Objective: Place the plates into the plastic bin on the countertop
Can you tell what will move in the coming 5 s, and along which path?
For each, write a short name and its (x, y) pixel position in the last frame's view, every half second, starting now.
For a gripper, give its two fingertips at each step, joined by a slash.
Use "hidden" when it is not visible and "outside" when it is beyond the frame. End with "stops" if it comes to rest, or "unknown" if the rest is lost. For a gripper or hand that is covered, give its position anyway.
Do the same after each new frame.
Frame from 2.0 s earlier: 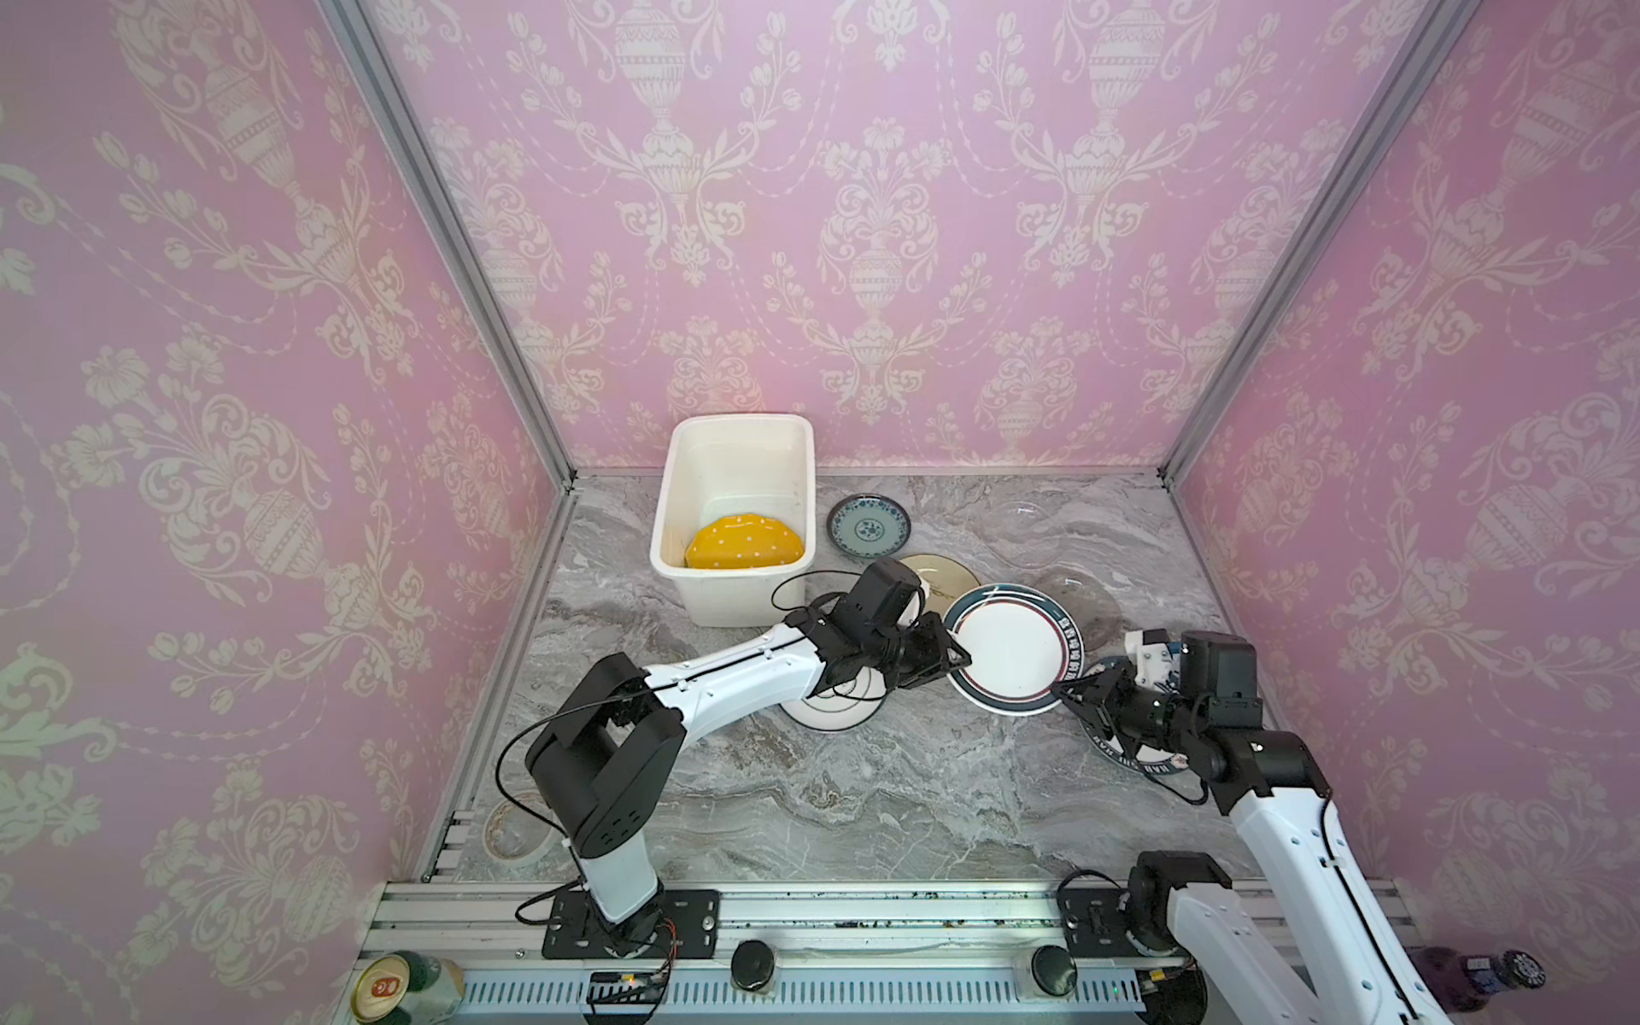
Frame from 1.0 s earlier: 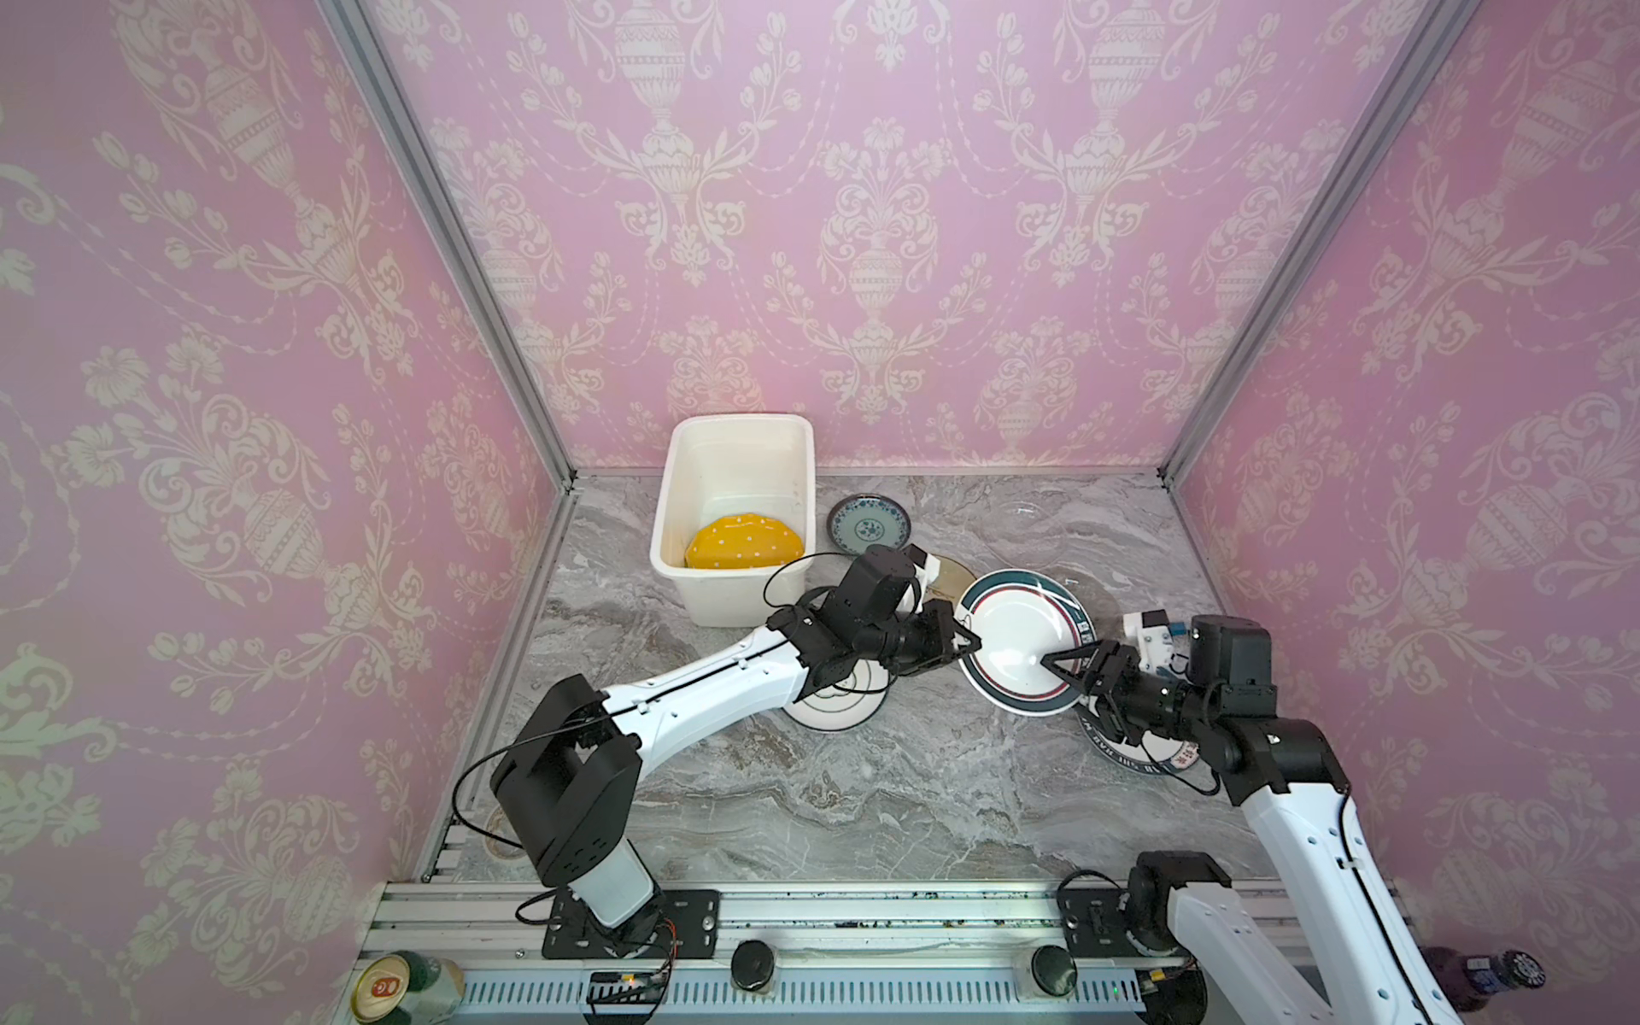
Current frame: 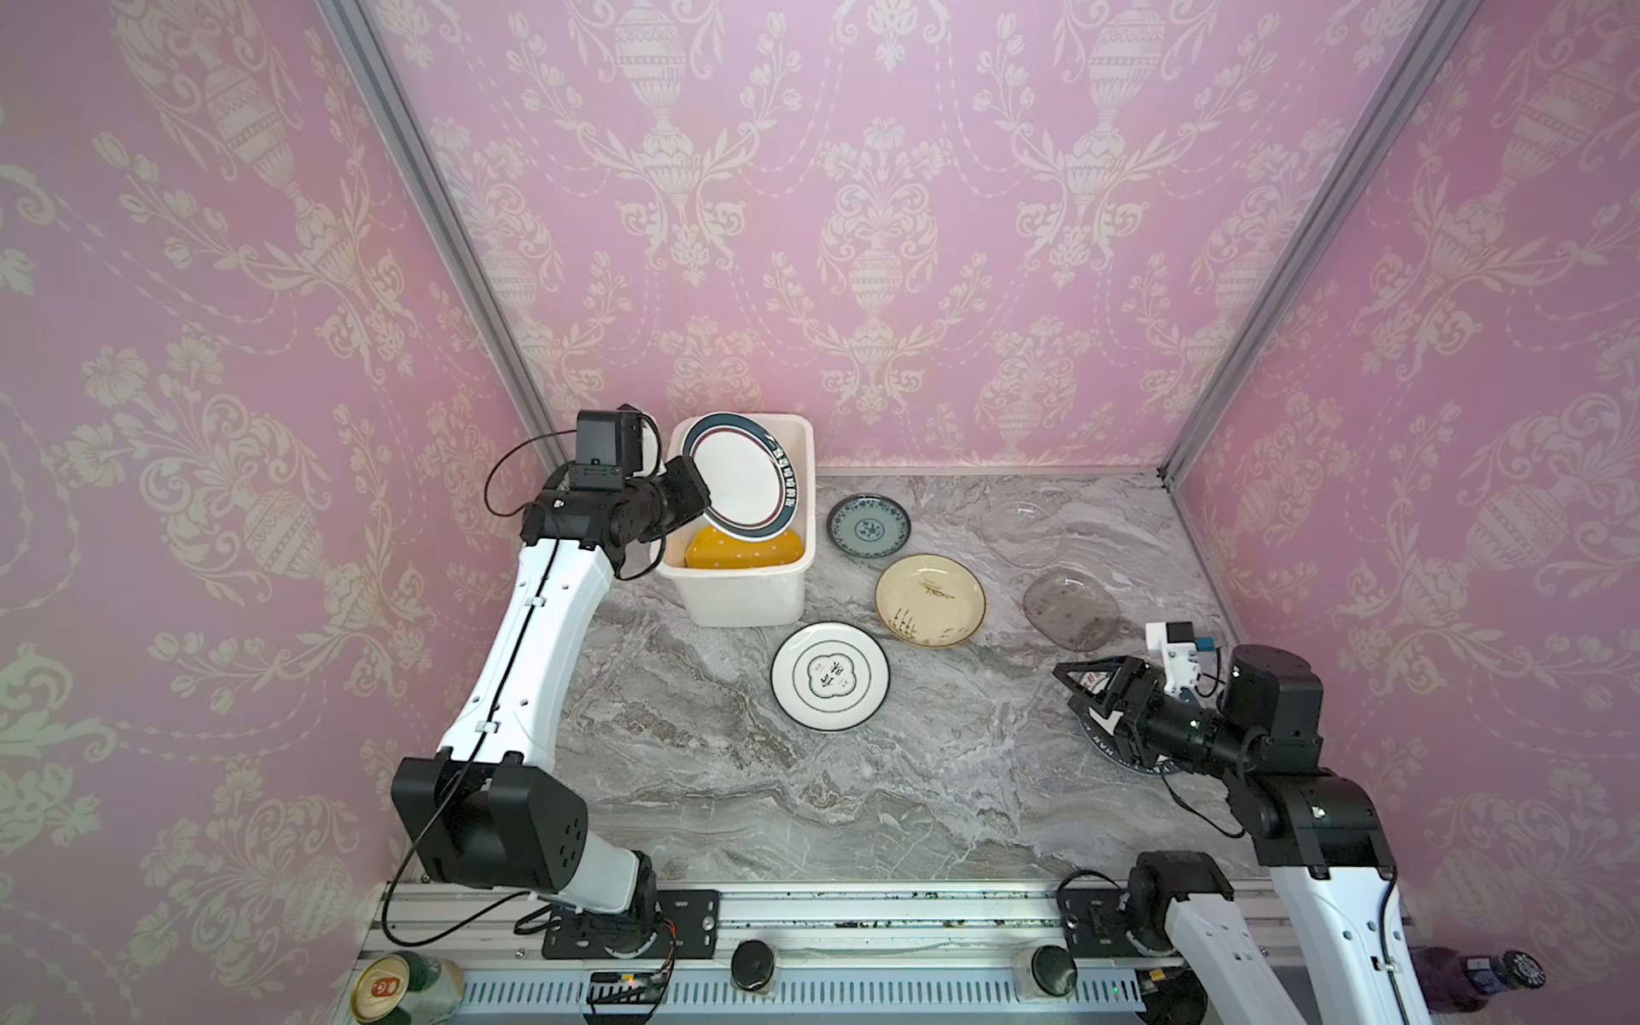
plate with green and red rim: (738, 477) (733, 510) (741, 521) (748, 533) (750, 539) (742, 547) (739, 555) (734, 570) stops
robot's left gripper: (704, 492)/(707, 491) (695, 519)/(698, 518) (711, 534)/(713, 533) (725, 543)/(727, 543) (726, 548)/(730, 547) (721, 557)/(732, 555) (703, 574)/(721, 572) (685, 583)/(712, 581) (670, 580)/(711, 579) (653, 545)/(702, 544) (657, 492)/(722, 485)
robot's right gripper: (1055, 669)/(1069, 699) (1045, 679)/(1059, 710) (1031, 687)/(1045, 718) (1017, 682)/(1032, 713) (1015, 678)/(1030, 708) (1016, 677)/(1031, 707) (1016, 676)/(1032, 707) (1016, 675)/(1031, 705) (1015, 672)/(1030, 702) (1017, 660)/(1034, 692) (1032, 626)/(1055, 656)

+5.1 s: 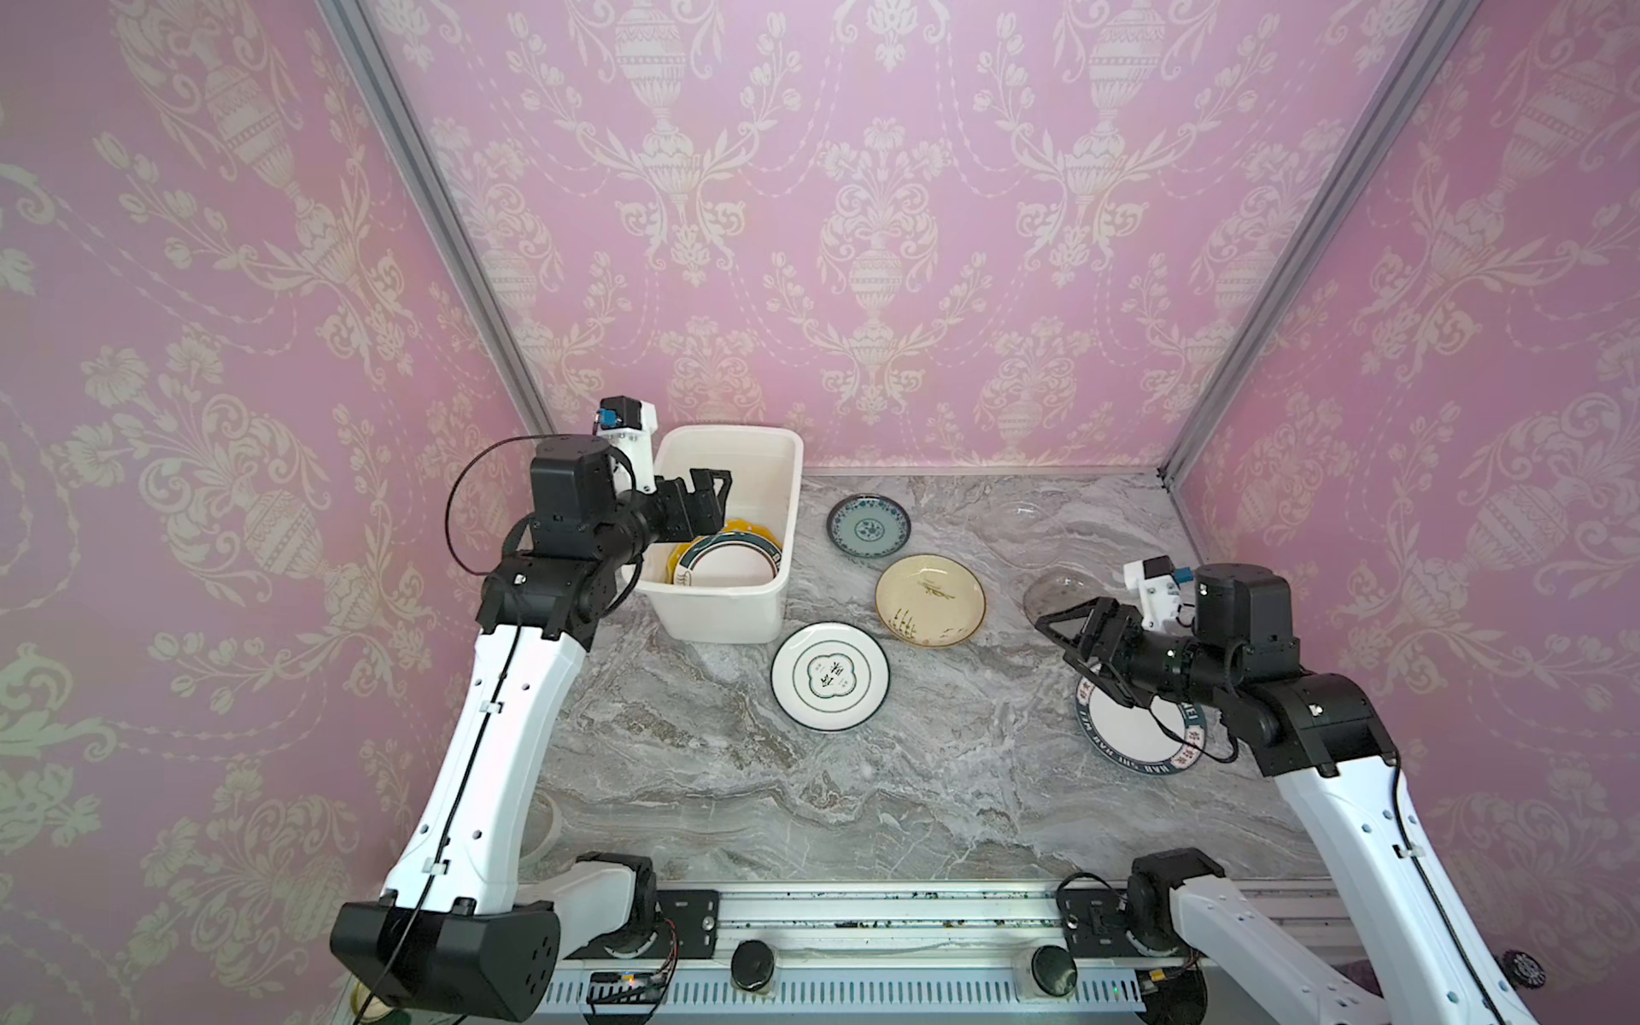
plate with lettered teal rim: (1140, 715) (1140, 715) (1140, 715) (1140, 715) (1140, 715) (1140, 715) (1140, 715) (1147, 711) (1159, 703) (1189, 643) (1065, 525)
robot's left gripper: (666, 483)/(730, 478) (835, 542)/(879, 538) (985, 703)/(1041, 694) (1017, 725)/(1066, 709) (1057, 736)/(1098, 717) (1075, 729)/(1108, 714) (1083, 731)/(1099, 724) (1093, 726)/(1096, 725) (1095, 725)/(1098, 724) (1127, 647)/(1130, 646) (965, 497)/(967, 496)
robot's right gripper: (1038, 623)/(1064, 653) (1089, 595)/(1119, 632) (1123, 589)/(1155, 629) (1128, 589)/(1153, 629) (1131, 617)/(1159, 660) (1137, 645)/(1171, 692) (1137, 635)/(1168, 681) (1134, 630)/(1165, 675) (1129, 620)/(1157, 664) (1149, 548)/(1152, 583) (1145, 545)/(1151, 574)

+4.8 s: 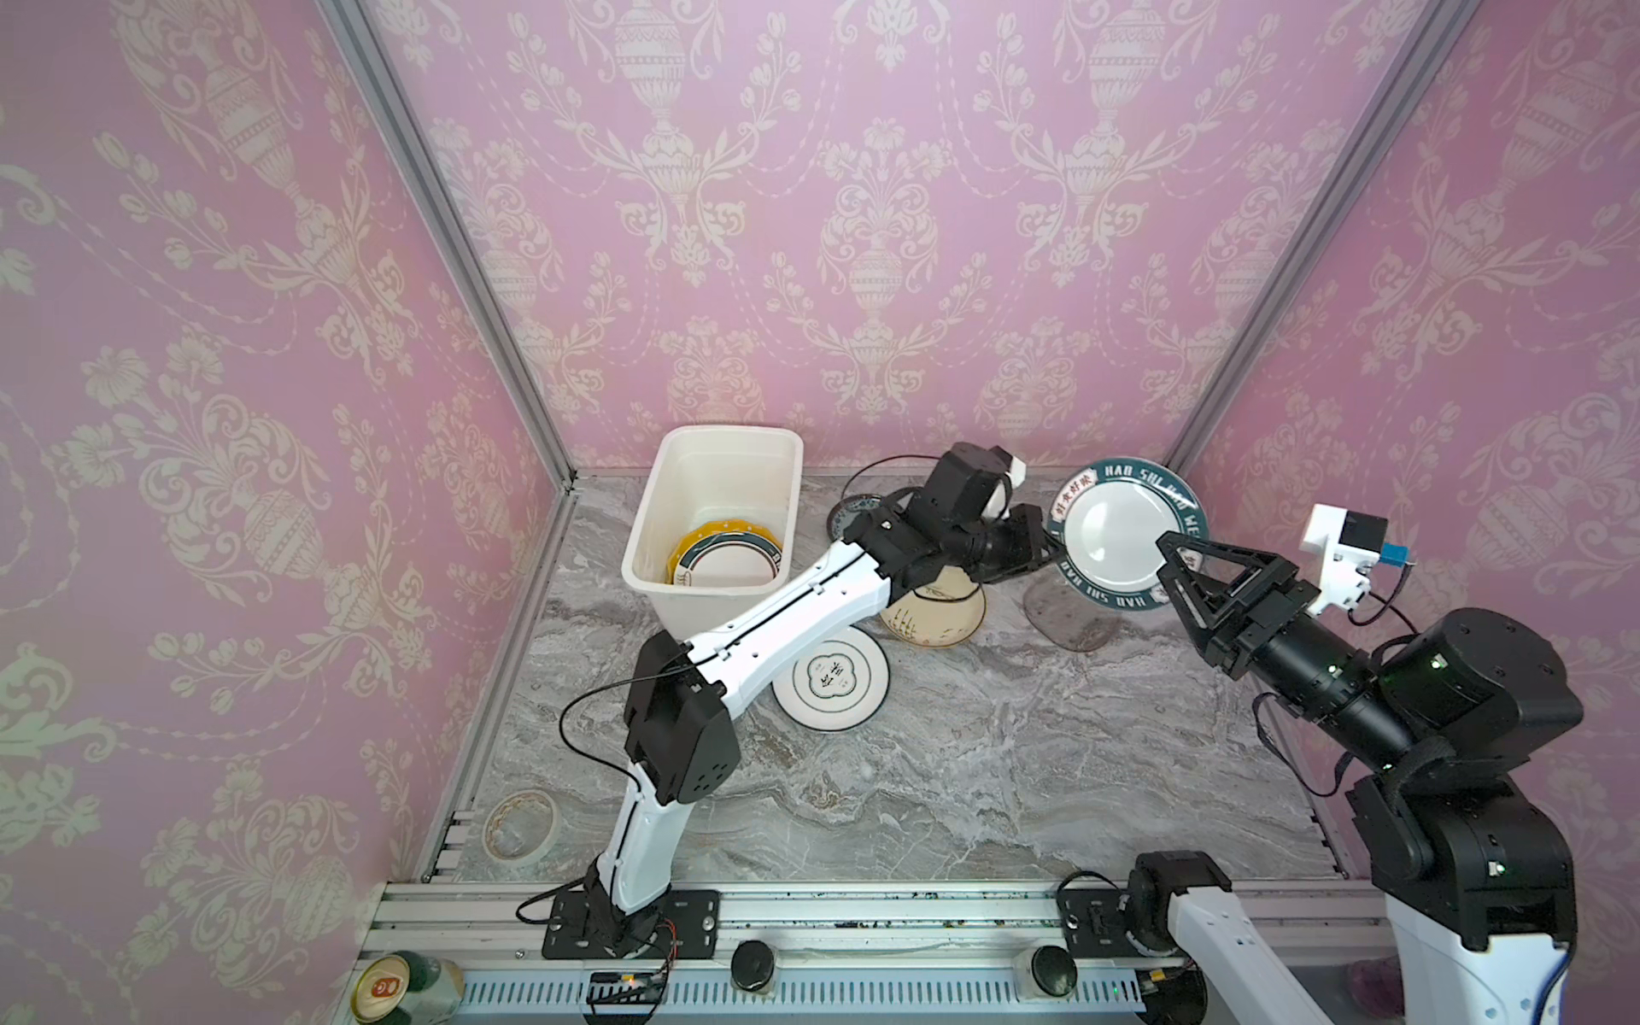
plate with lettered teal rim: (1125, 533) (997, 515) (967, 549) (970, 573) (971, 570) (964, 568) (935, 555) (892, 534) (799, 501) (698, 519) (713, 535)
robot's left gripper: (1059, 551)/(1062, 550) (907, 505)/(910, 504) (886, 594)/(888, 593) (898, 589)/(900, 587) (899, 593)/(902, 590) (901, 579)/(910, 569) (913, 563)/(916, 560) (908, 577)/(911, 574) (762, 489)/(767, 488) (667, 514)/(673, 513) (690, 528)/(695, 526)
robot's right gripper: (1159, 533)/(1159, 564) (1117, 559)/(1130, 586) (1056, 573)/(1070, 593) (1005, 585)/(1013, 595) (1003, 573)/(1004, 574) (1000, 564)/(1001, 566) (984, 574)/(985, 575) (981, 566)/(989, 583) (1001, 628)/(1023, 649) (995, 659)/(1015, 682) (987, 661)/(1008, 685)

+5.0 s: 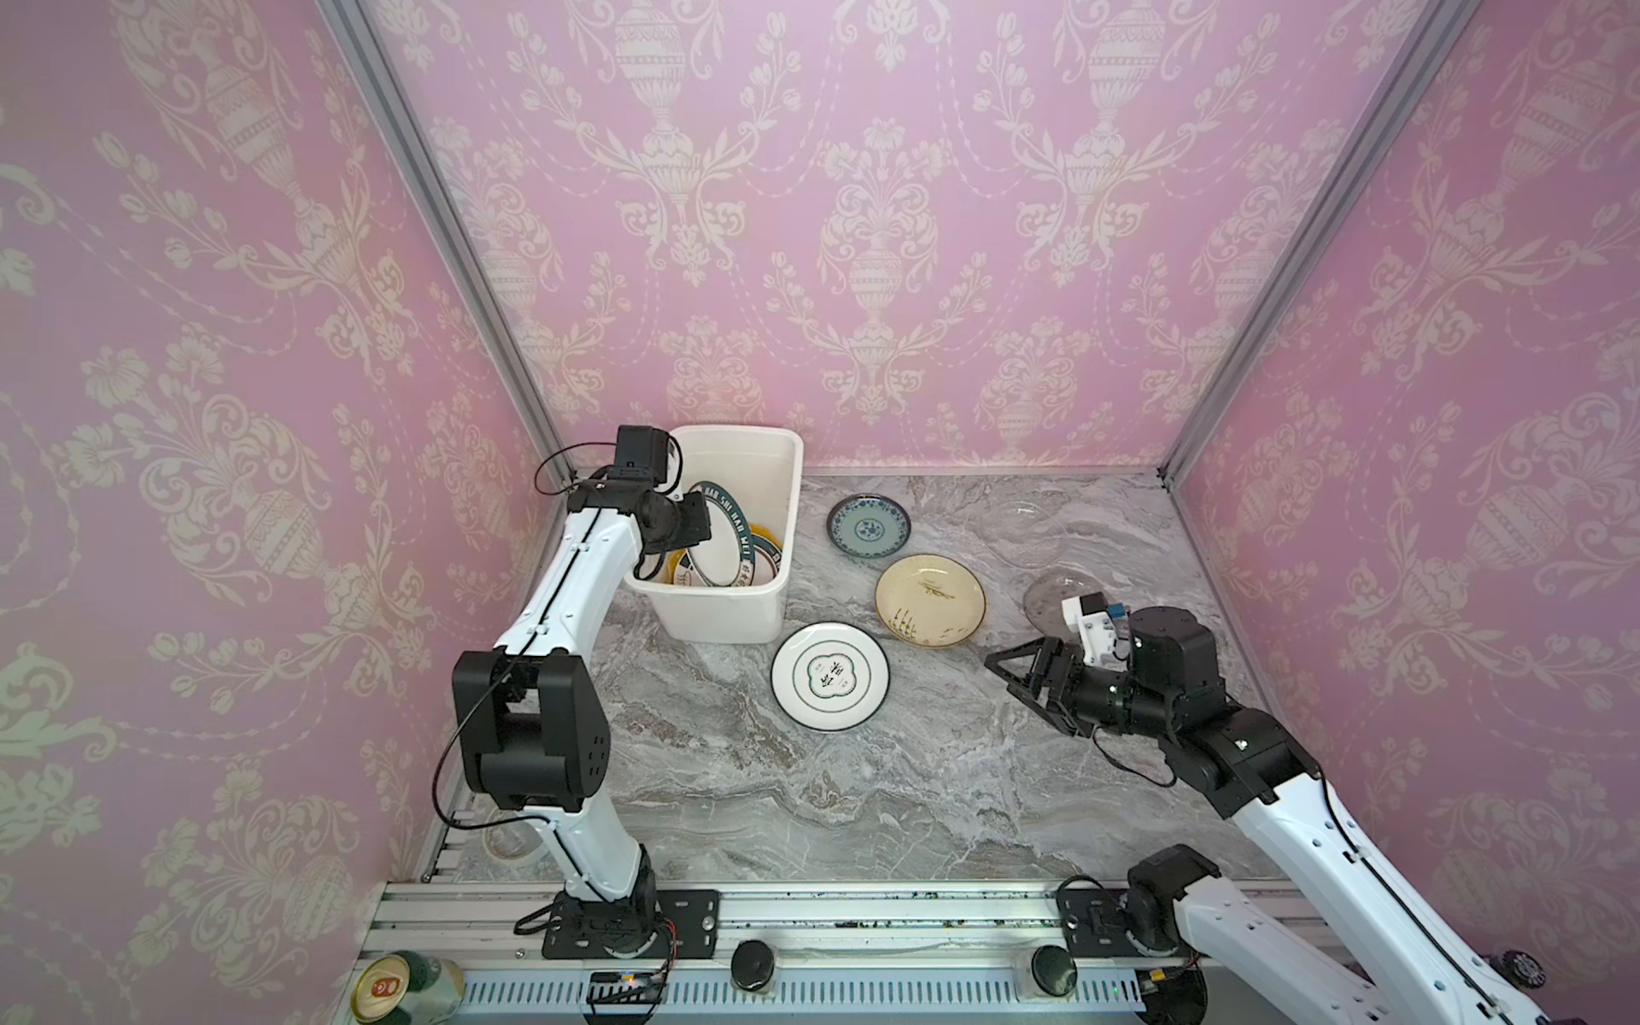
plate with lettered teal rim: (715, 536) (727, 544) (733, 551) (728, 554) (725, 557) (725, 562) stops
robot's left gripper: (692, 529)/(697, 528) (715, 546)/(720, 545) (710, 551)/(725, 549) (695, 568)/(717, 566) (679, 570)/(707, 569) (671, 581)/(711, 580) (665, 591)/(714, 591) (658, 593)/(710, 596) (643, 536)/(705, 533) (646, 554)/(713, 539) (707, 665)/(760, 635)
robot's right gripper: (987, 661)/(1007, 685) (982, 661)/(1002, 686) (979, 659)/(1000, 683) (979, 658)/(1000, 683) (977, 654)/(998, 678) (976, 651)/(996, 675) (975, 648)/(994, 671) (971, 643)/(991, 667) (971, 653)/(994, 678) (956, 650)/(983, 666) (907, 658)/(938, 671)

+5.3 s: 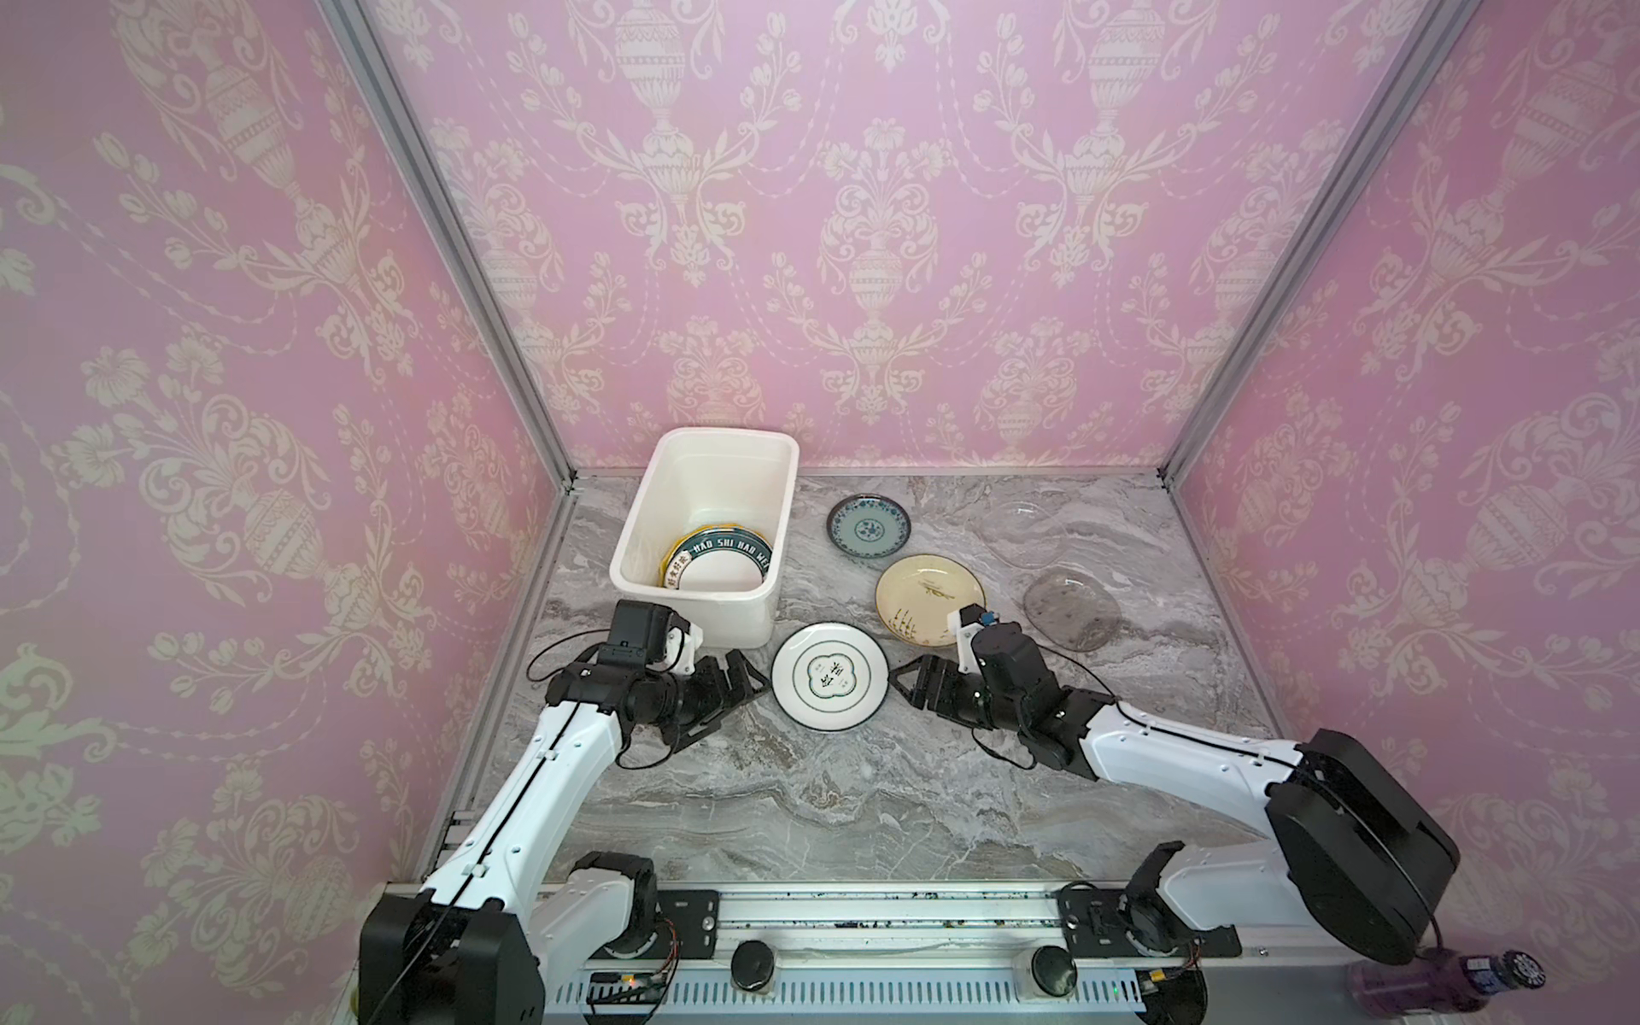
white plate with thin dark rim: (830, 674) (830, 674) (830, 674) (827, 674) (824, 674) (820, 671) (815, 666) (825, 666) (843, 666) (867, 671) (885, 678)
robot's left gripper: (721, 723)/(770, 687) (733, 717)/(779, 686) (737, 713)/(780, 684) (751, 709)/(790, 680) (773, 707)/(802, 684) (776, 708)/(804, 686) (777, 709)/(805, 688) (778, 708)/(808, 687) (771, 692)/(802, 675) (771, 671)/(799, 660) (793, 639)/(820, 637)
robot's right gripper: (890, 675)/(921, 688) (881, 678)/(908, 695) (875, 678)/(901, 696) (858, 672)/(878, 689) (858, 682)/(868, 692) (853, 681)/(862, 688) (852, 680)/(855, 684) (862, 688)/(863, 689) (892, 685)/(893, 685) (932, 689)/(934, 689) (946, 687)/(947, 687)

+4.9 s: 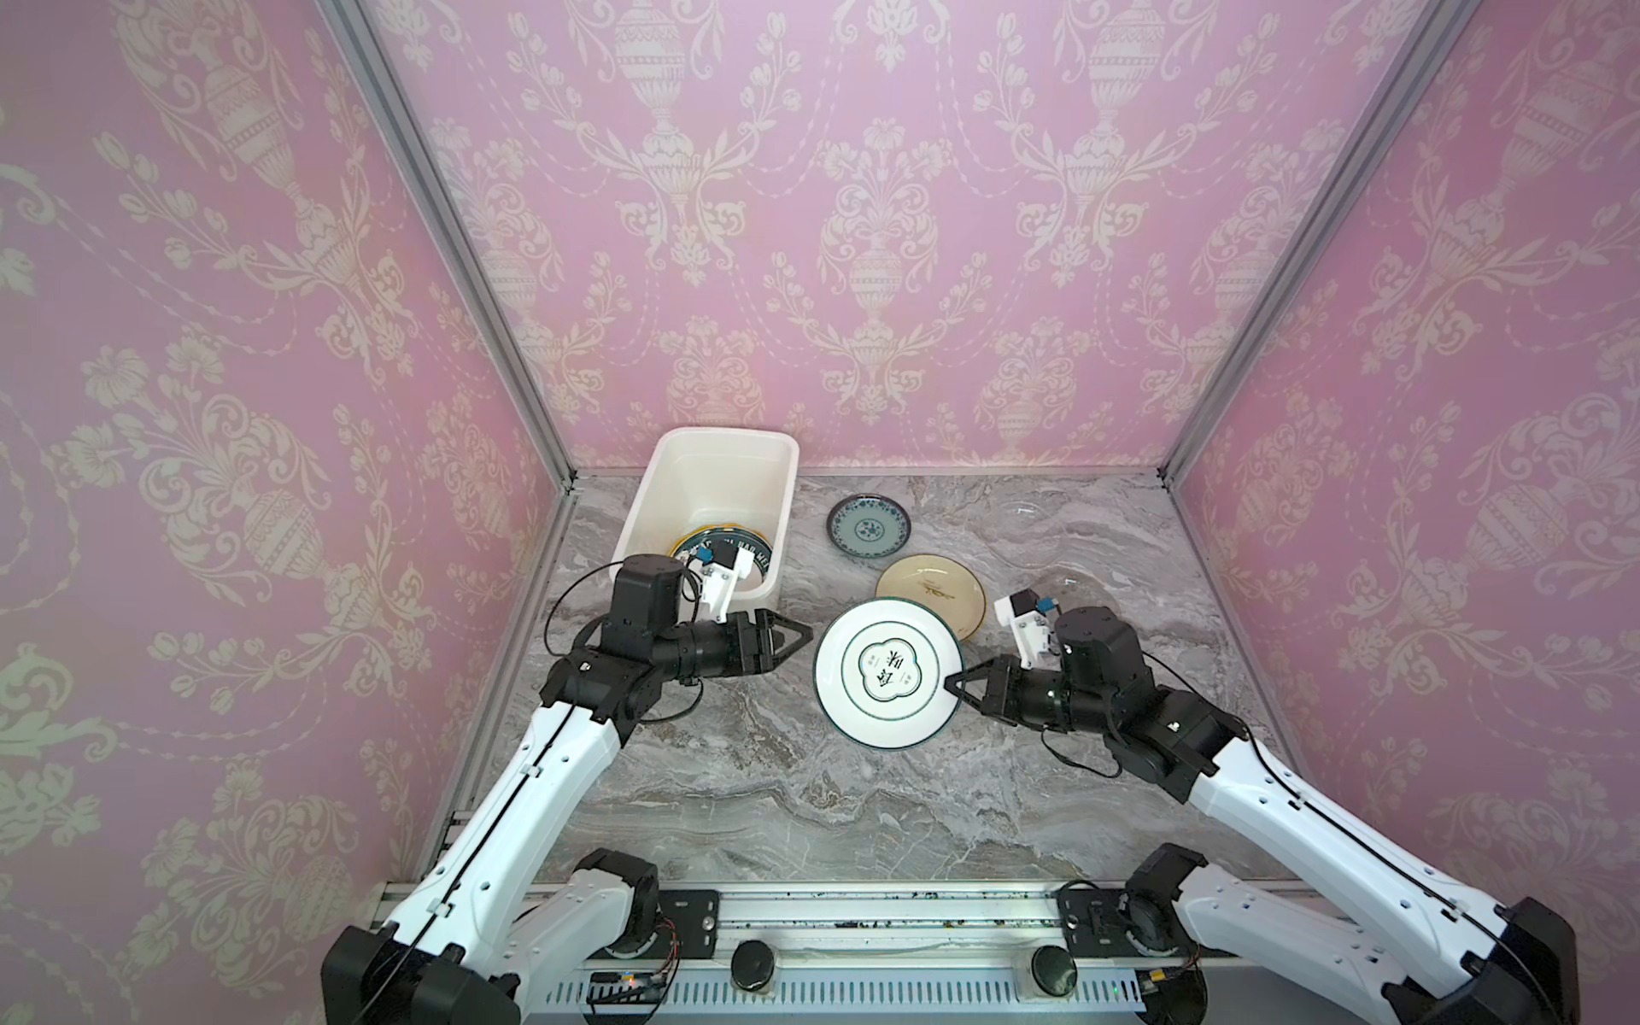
white plate with thin dark rim: (887, 674) (881, 689) (878, 688) (878, 684) (886, 686) (814, 609) (736, 525) (708, 508) (725, 531) (733, 545) (730, 553)
robot's left gripper: (784, 640)/(812, 635) (805, 662)/(827, 662) (832, 667)/(841, 666) (845, 669)/(850, 668) (853, 672)/(855, 672) (838, 617)/(842, 616) (690, 503)/(695, 502) (678, 508)/(684, 507) (699, 522)/(705, 522) (715, 539)/(720, 539) (715, 553)/(721, 553)
robot's right gripper: (946, 683)/(947, 683) (941, 693)/(943, 693) (939, 689)/(941, 689) (938, 681)/(939, 681) (938, 669)/(948, 672) (970, 639)/(992, 646) (994, 656)/(1015, 662) (981, 669)/(1003, 676) (970, 672)/(991, 680) stops

